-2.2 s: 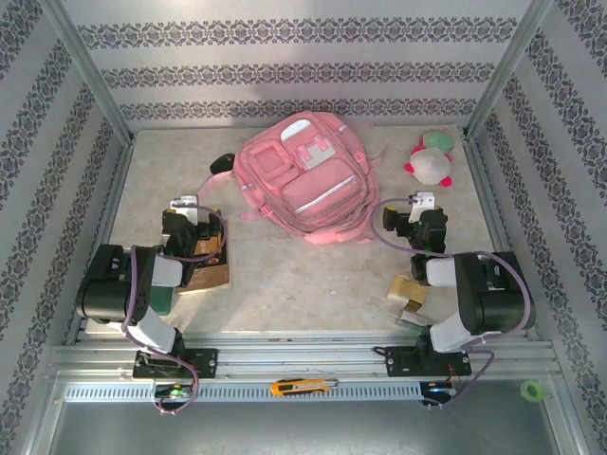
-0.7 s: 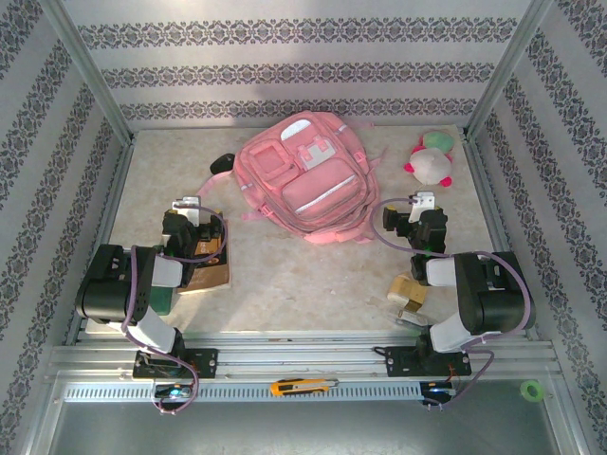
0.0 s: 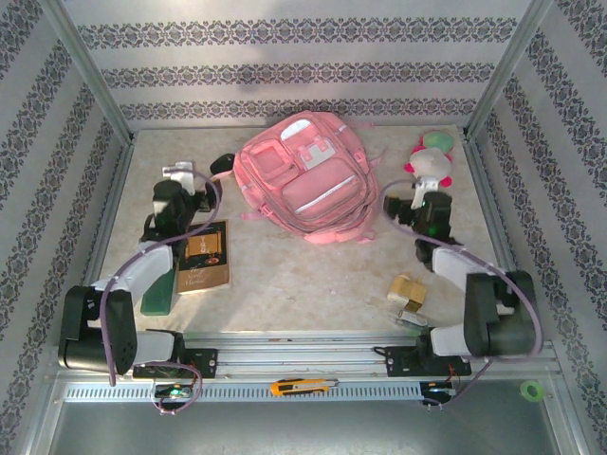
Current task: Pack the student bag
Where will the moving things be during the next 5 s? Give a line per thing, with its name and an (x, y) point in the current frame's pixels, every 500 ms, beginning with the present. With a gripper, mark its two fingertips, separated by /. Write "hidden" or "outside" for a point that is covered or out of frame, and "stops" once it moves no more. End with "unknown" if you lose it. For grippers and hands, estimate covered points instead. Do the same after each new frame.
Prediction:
pink backpack: (305, 177) (305, 177) (303, 178) (306, 202) (305, 215) (300, 221) (286, 235) (284, 238) (283, 235) (282, 232) (271, 234)
robot's left gripper: (186, 181)/(214, 181) (252, 207)/(267, 203) (277, 219)/(285, 217) (263, 238)/(271, 236) (263, 222)/(278, 219) (277, 220)/(287, 220) (250, 232)/(267, 233) (283, 236)/(290, 256) (297, 253)/(298, 277) (299, 259)/(299, 259) (270, 235)/(270, 235)
robot's right gripper: (392, 197)/(424, 198) (372, 192)/(395, 199) (352, 208)/(363, 212) (330, 256)/(342, 259) (356, 218)/(373, 226) (346, 217)/(359, 222) (327, 235)/(341, 239) (353, 209)/(367, 210) (349, 221)/(363, 221) (353, 225)/(367, 226) (349, 239)/(362, 235)

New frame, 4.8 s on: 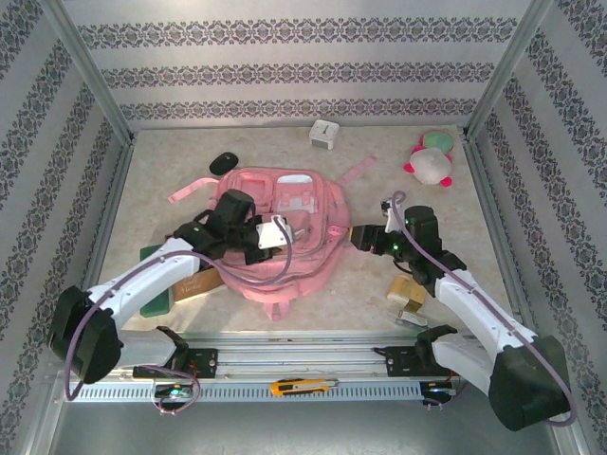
pink backpack: (280, 234) (257, 233) (256, 235) (256, 235) (256, 231) (259, 232) (257, 235) stops
robot's left gripper: (284, 243)/(284, 244) (259, 223)/(259, 224) (257, 224)/(257, 225) (257, 223)/(257, 223) (253, 223)/(253, 223) (257, 221)/(257, 222) (256, 228)/(256, 229) stops
robot's right gripper: (351, 231)/(365, 231) (340, 245)/(353, 239) (320, 243)/(331, 236) (320, 243)/(321, 242) (327, 239)/(327, 238) (321, 245)/(321, 245) (329, 247)/(340, 239) (318, 250)/(324, 242) (320, 245)/(321, 243) (318, 245)/(319, 242) (319, 239)/(319, 239)

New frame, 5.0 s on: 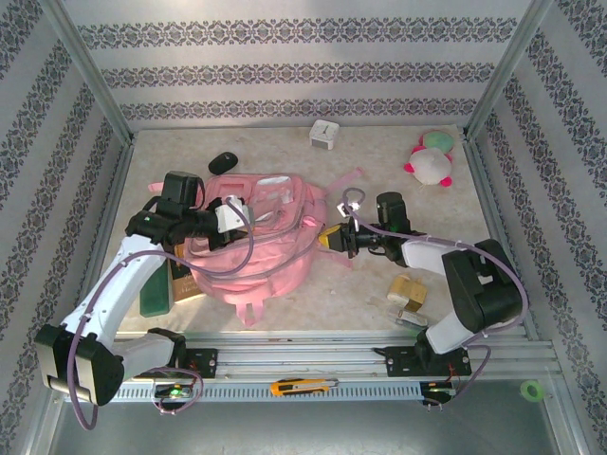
pink backpack: (255, 238) (257, 235) (260, 233) (262, 230) (262, 227) (263, 223) (264, 220) (269, 220) (285, 215) (294, 216) (294, 217)
robot's left gripper: (252, 225)/(252, 226) (253, 219)/(253, 220) (259, 222)/(259, 222) (263, 217)/(264, 218) (272, 212)/(272, 212) (275, 211)/(275, 212) (279, 210)/(279, 210) (294, 213)/(295, 213) (316, 202)/(317, 203) (293, 201)/(314, 223) (296, 232)/(294, 263)
robot's right gripper: (319, 239)/(319, 239) (313, 242)/(313, 242) (310, 243)/(311, 242) (310, 242)/(310, 242) (308, 252)/(308, 252) (307, 252)/(310, 250) (312, 250)/(312, 250) (318, 261)/(318, 261) (320, 264)/(320, 264) (341, 259)/(341, 259) (342, 261)/(342, 261)

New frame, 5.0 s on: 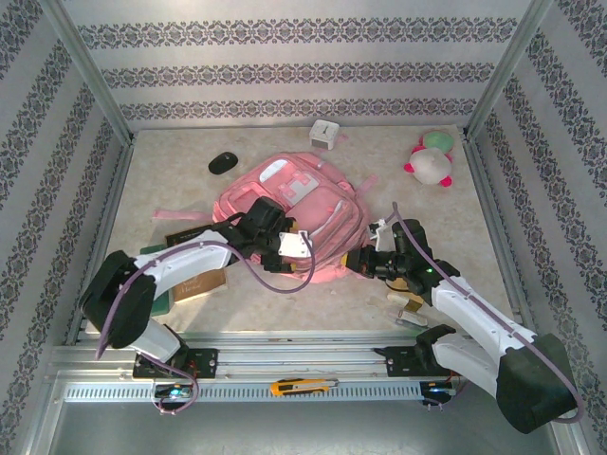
pink backpack: (294, 217) (299, 211) (297, 210) (301, 201) (306, 200) (303, 203) (299, 206) stops
robot's left gripper: (296, 232)/(294, 263) (301, 242)/(301, 243) (297, 221)/(298, 222) (311, 202)/(312, 203) (314, 203)/(315, 203) (311, 213)/(312, 214) (304, 215)/(304, 216) (306, 221)/(306, 222) (297, 208)/(301, 216) (258, 207)/(276, 217) (282, 255)/(294, 264)
robot's right gripper: (342, 261)/(342, 261) (347, 257)/(347, 257) (345, 250)/(345, 250) (336, 248)/(336, 248) (333, 248)/(333, 248) (335, 237)/(349, 241) (342, 228)/(355, 241) (337, 214)/(342, 222) (332, 223)/(332, 224) (319, 216)/(319, 216) (311, 213)/(311, 213)

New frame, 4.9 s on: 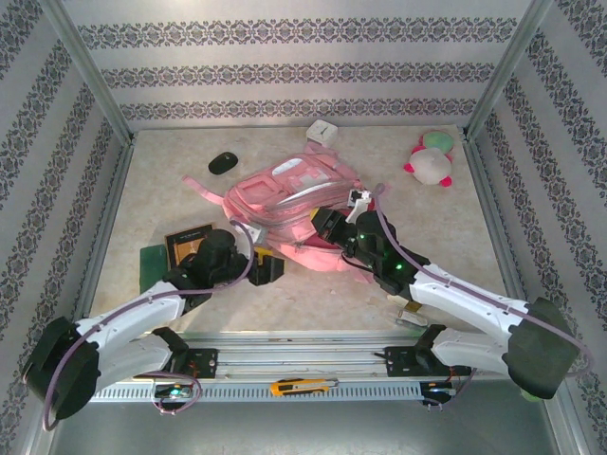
pink backpack: (302, 209) (301, 208) (300, 207) (303, 217) (303, 219) (307, 216) (303, 213) (303, 213) (313, 215) (327, 217) (330, 217)
robot's left gripper: (273, 254)/(286, 262) (292, 250)/(304, 258) (298, 247)/(298, 247) (263, 248)/(263, 248) (239, 222)/(248, 221) (220, 232)/(236, 224) (221, 235)/(239, 226) (236, 232)/(253, 224) (248, 226)/(261, 220) (264, 219)/(280, 214) (188, 245)/(205, 231)
robot's right gripper: (312, 213)/(312, 213) (311, 212)/(312, 212) (313, 211)/(313, 211) (321, 206)/(321, 206) (317, 208)/(318, 208) (309, 216)/(309, 217) (284, 241)/(296, 249) (298, 240)/(312, 247) (320, 233)/(333, 238) (345, 236)/(360, 241) (247, 235)/(260, 236)

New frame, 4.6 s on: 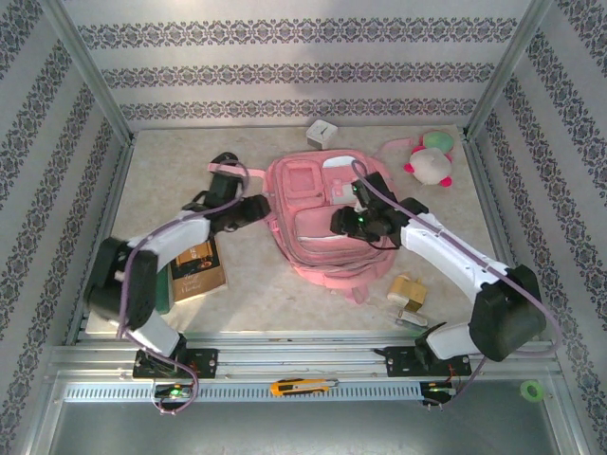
brown and black book: (195, 263) (195, 263) (195, 263) (195, 263) (198, 262) (201, 258) (213, 253) (221, 250) (222, 249) (224, 245) (225, 238)
robot's left gripper: (251, 215)/(267, 209) (184, 257)/(201, 243) (171, 270)/(190, 256) (175, 272)/(198, 254) (172, 274)/(196, 254) (179, 269)/(201, 250) (200, 262)/(221, 246) (194, 273)/(210, 259) (195, 274)/(209, 261) (205, 266)/(217, 254) (213, 248)/(218, 243)
robot's right gripper: (335, 227)/(351, 231) (234, 248)/(246, 248) (216, 265)/(229, 266) (221, 262)/(234, 264) (234, 258)/(248, 260) (222, 261)/(237, 263) (255, 248)/(268, 250) (243, 247)/(256, 247) (248, 252)/(252, 252) stops

